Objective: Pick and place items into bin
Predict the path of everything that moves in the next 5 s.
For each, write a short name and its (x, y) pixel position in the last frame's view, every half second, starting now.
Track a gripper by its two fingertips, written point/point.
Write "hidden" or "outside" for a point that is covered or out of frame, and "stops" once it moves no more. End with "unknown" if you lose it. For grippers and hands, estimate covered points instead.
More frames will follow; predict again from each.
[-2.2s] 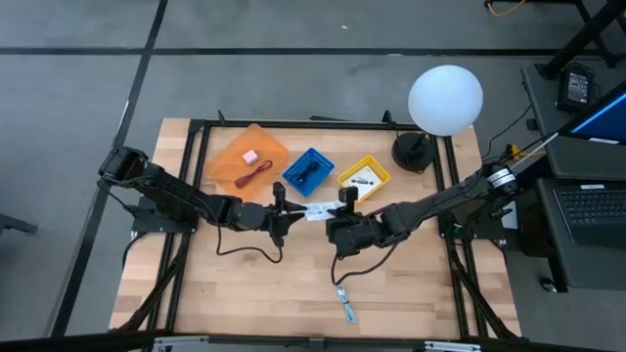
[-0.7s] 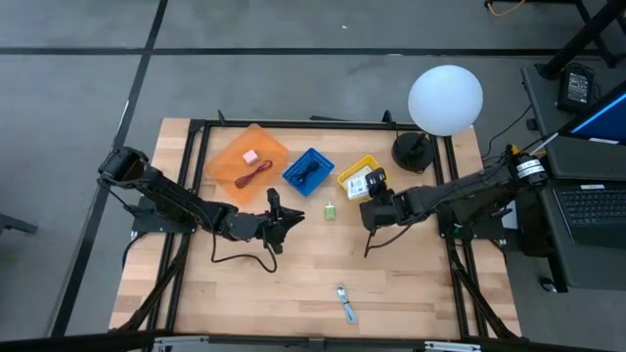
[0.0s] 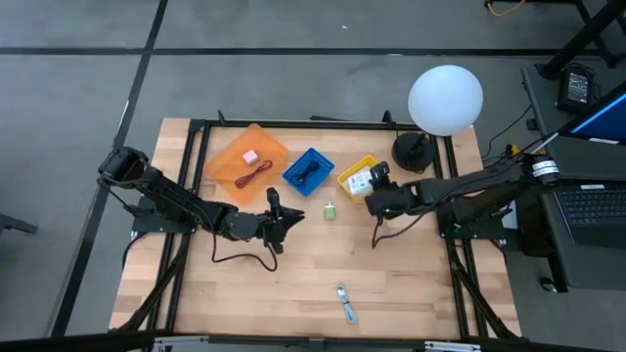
robot's left gripper: (304, 213)/(305, 216) (305, 211)/(305, 215) (305, 211)/(305, 215) (305, 211)/(305, 215) (305, 211)/(305, 215) (305, 211)/(305, 215) (305, 211)/(305, 215) (305, 211)/(305, 215) (305, 212)/(306, 216) (308, 223)/(307, 228) (307, 225)/(307, 230)
robot's right gripper: (370, 184)/(370, 183) (369, 183)/(369, 183) (369, 179)/(369, 177) (369, 183)/(367, 178) (374, 177)/(372, 169) (373, 174)/(371, 166) (367, 184)/(365, 175) (362, 194)/(362, 184) (360, 213)/(360, 203) (354, 230)/(355, 219) (351, 257)/(351, 246)

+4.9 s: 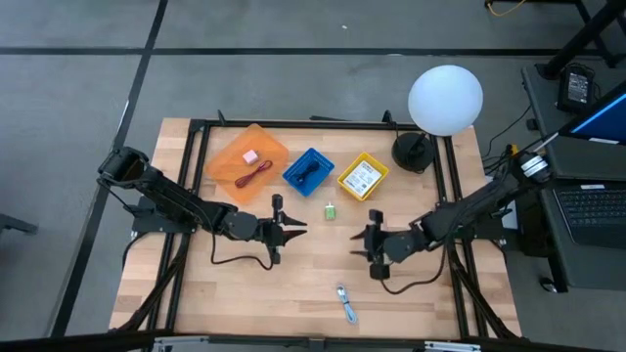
light blue coiled cable: (346, 304) (346, 304) hidden hidden hidden hidden hidden (344, 255) (343, 244) (342, 234) (336, 237)
robot's left gripper: (307, 225)/(307, 230) (307, 225)/(306, 231) (306, 226)/(306, 231) (305, 226)/(304, 231) (305, 226)/(305, 231) (305, 226)/(305, 231) (305, 227)/(304, 231) (305, 232)/(304, 236) (305, 233)/(304, 238) (314, 228)/(313, 242) (322, 225)/(321, 240)
robot's right gripper: (351, 250)/(351, 239) (353, 280)/(353, 268) (344, 302)/(347, 292) (345, 302)/(349, 292) (347, 298)/(351, 288) (350, 288)/(350, 285) (344, 274)/(344, 273) (342, 256)/(343, 255) (344, 235)/(344, 233) (338, 233)/(338, 231) (335, 236)/(335, 234)

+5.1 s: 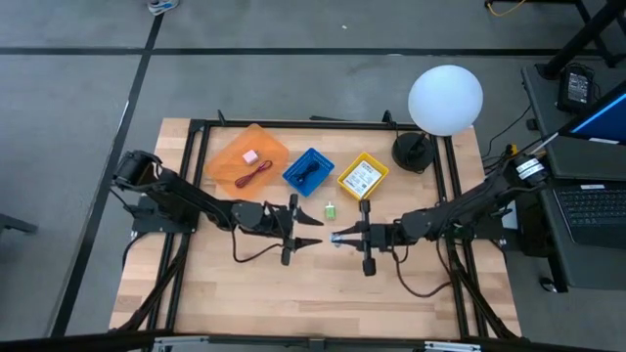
light blue coiled cable: (335, 239) (327, 239) (326, 240) (325, 241) (309, 232) (307, 208) (309, 182) (312, 165) (314, 163) (315, 167) (314, 174)
robot's left gripper: (323, 225)/(322, 240) (332, 236)/(329, 251) (331, 240)/(330, 247) (330, 244)/(330, 246) (316, 233)/(316, 235) (308, 212)/(308, 214) (305, 189)/(306, 190) (308, 172)/(309, 173) (307, 172)/(308, 173) (306, 172)/(309, 175) (315, 178)/(317, 184)
robot's right gripper: (333, 238)/(333, 237) (323, 238)/(323, 236) (323, 239)/(323, 238) (324, 244)/(323, 236) (339, 239)/(339, 226) (345, 230)/(346, 224) (346, 219)/(346, 219) stops

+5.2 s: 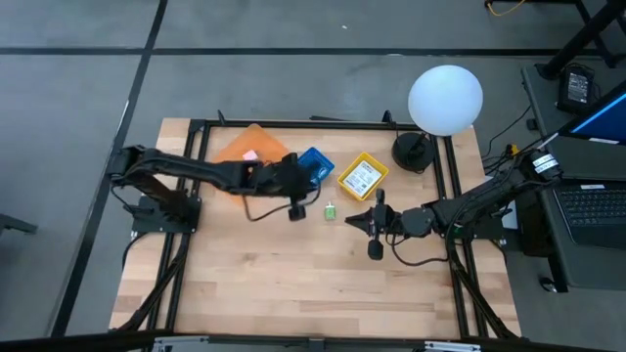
robot's left gripper: (317, 186)/(317, 188) (304, 213)/(304, 213) (287, 206)/(287, 207) (280, 204)/(280, 204) stops
robot's right gripper: (346, 221)/(346, 220) (346, 226)/(346, 226) (333, 224)/(333, 224) (333, 212)/(333, 212) (331, 218)/(335, 214) (326, 219)/(340, 211) (323, 214)/(336, 206) (325, 215)/(339, 209) (331, 215)/(342, 210) (331, 213)/(337, 210) (324, 225)/(329, 220)

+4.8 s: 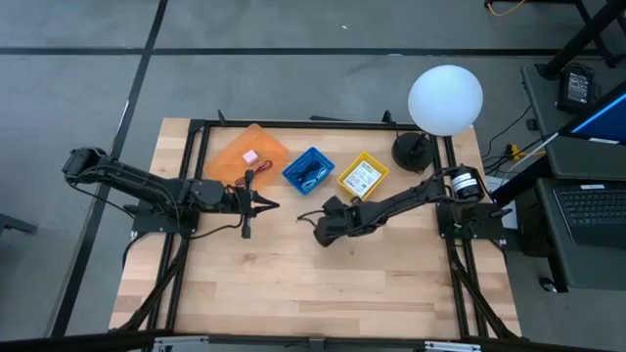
green and white charger plug: hidden (323, 226) (324, 231) (325, 238) (326, 243) (326, 243) (321, 238) (315, 236) stops
robot's left gripper: (280, 205)/(280, 205) (279, 211)/(279, 212) (283, 225)/(283, 225) (287, 226)/(287, 226) (297, 227)/(296, 229) (312, 231)/(309, 245) (315, 229)/(312, 244) (315, 228)/(312, 243) (315, 227)/(312, 242) (314, 230)/(312, 243) (314, 233)/(312, 243)
robot's right gripper: (328, 220)/(334, 216) (321, 230)/(325, 224) (316, 238)/(320, 230) (316, 243)/(318, 235) (325, 248)/(325, 239) (325, 252)/(325, 242) (319, 245)/(319, 235) (313, 241)/(312, 232) stops

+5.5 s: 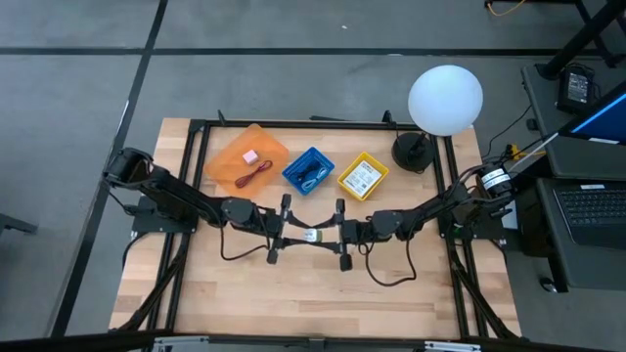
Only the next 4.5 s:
green and white charger plug: (312, 235) (308, 232) (304, 222) (300, 203) (295, 184) hidden hidden hidden hidden hidden
robot's left gripper: (313, 234)/(310, 244) (310, 232)/(307, 243) (303, 228)/(301, 238) (299, 216)/(298, 226) (296, 187)/(298, 196) (285, 155)/(290, 163) (270, 150)/(276, 157) (257, 156)/(262, 162) (250, 160)/(256, 167) (255, 154)/(264, 164)
robot's right gripper: (310, 240)/(310, 227) (310, 240)/(310, 227) (312, 232)/(313, 219) (334, 234)/(335, 222) (344, 229)/(344, 229) stops

